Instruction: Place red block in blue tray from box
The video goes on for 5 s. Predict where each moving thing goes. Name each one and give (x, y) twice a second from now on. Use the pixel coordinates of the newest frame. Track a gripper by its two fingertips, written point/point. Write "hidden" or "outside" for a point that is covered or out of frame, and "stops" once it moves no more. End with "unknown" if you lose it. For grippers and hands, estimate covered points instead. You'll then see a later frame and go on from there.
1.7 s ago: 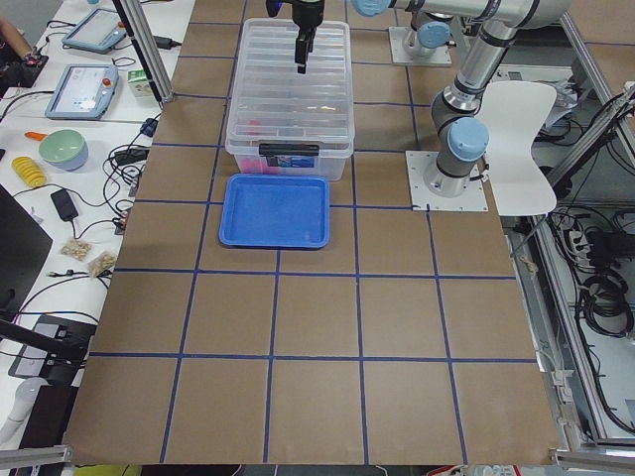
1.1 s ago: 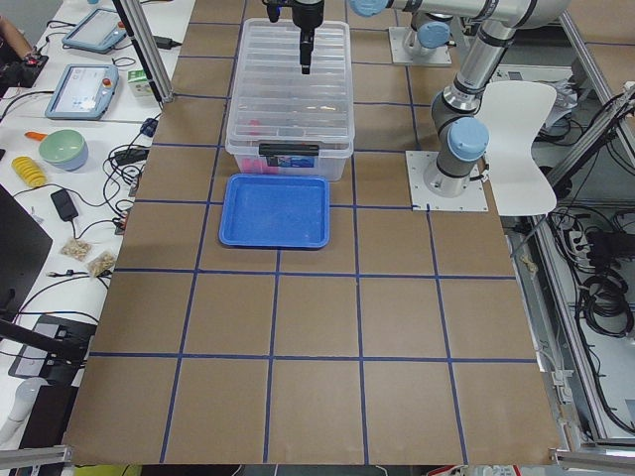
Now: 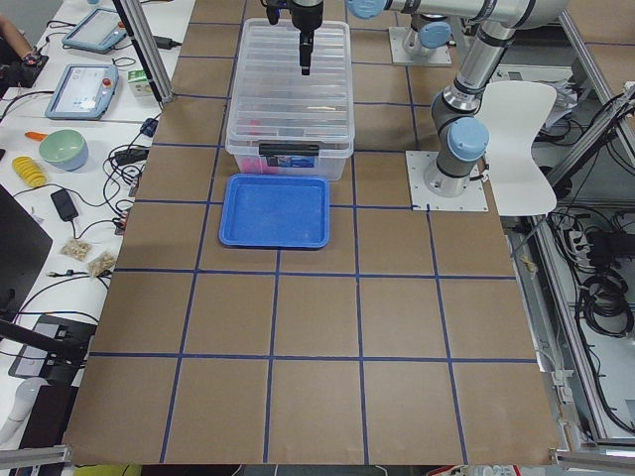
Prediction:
clear plastic box lid: (293, 82) (293, 82) (293, 82) (293, 82) (293, 82) (293, 76) (294, 70) (294, 62) (295, 55) (295, 51) (295, 48)
robot's right gripper: (297, 17)/(302, 4) (298, 23)/(302, 10) (298, 26)/(302, 13) (298, 29)/(302, 16) (297, 31)/(301, 18) (296, 28)/(299, 15) (295, 22)/(298, 8) (295, 14)/(297, 1) (294, 7)/outside (295, 5)/outside (296, 1)/outside

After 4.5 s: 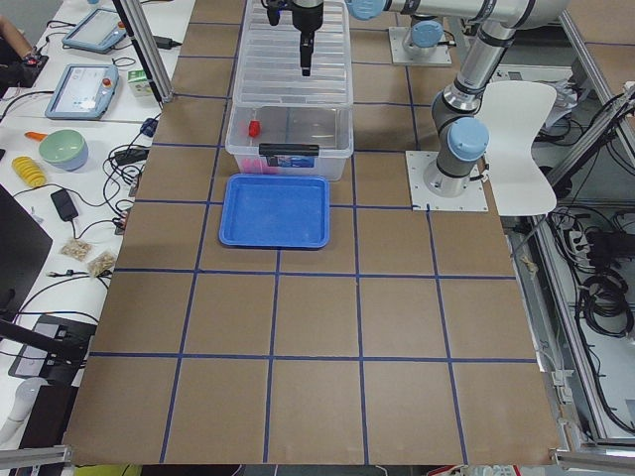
robot's left gripper: (307, 76)/(309, 55) (307, 76)/(309, 55) (307, 72)/(310, 52) (301, 89)/(305, 68) (304, 116)/(307, 96) (306, 128)/(309, 108) (306, 134)/(308, 115) (304, 138)/(306, 118) (304, 146)/(305, 126) (307, 152)/(306, 132) (307, 154)/(304, 135)
robot's right gripper: (295, 5)/outside (296, 2)/outside outside outside outside outside outside outside outside outside outside

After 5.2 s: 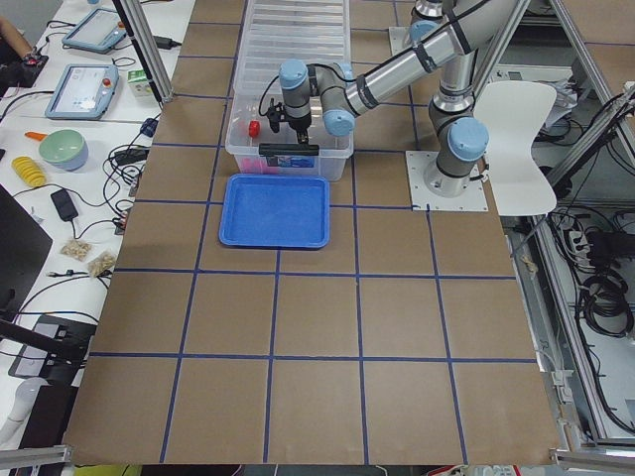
red block: hidden hidden hidden hidden (289, 139) (288, 147) (286, 155) (283, 188) (282, 205) stops
robot's left gripper: (306, 155)/(303, 136) (304, 158)/(301, 139) (304, 159)/(302, 144) (301, 153)/(300, 146) (298, 130)/(297, 123) (298, 114)/(297, 106) (292, 157)/(292, 148) (284, 196)/(286, 187) (286, 212)/(289, 203) (283, 212)/(287, 195) (283, 172)/(289, 149)

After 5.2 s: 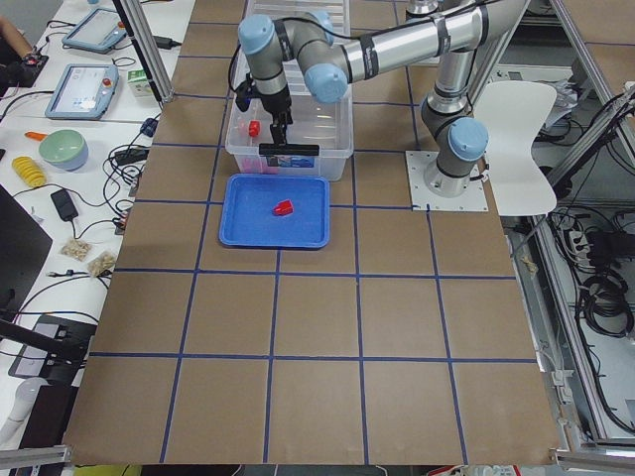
clear plastic box lid: (295, 42) (295, 45) (295, 48) (295, 51) (294, 60) (294, 68) (294, 75) (293, 78) stops
robot's left gripper: (286, 147)/(290, 125) (299, 83)/(303, 64) (299, 75)/(304, 56) (293, 72)/(299, 53) (294, 77)/(299, 58) (293, 78)/(299, 59) (293, 78)/(299, 60) (295, 79)/(300, 60) (299, 72)/(304, 54) (301, 69)/(307, 51) (297, 72)/(302, 53)
robot's right gripper: outside outside outside (303, 0)/outside (302, 6)/outside (301, 13)/outside (301, 20)/(306, 6) (301, 25)/(306, 11) (298, 24)/(304, 9) (292, 5)/outside outside

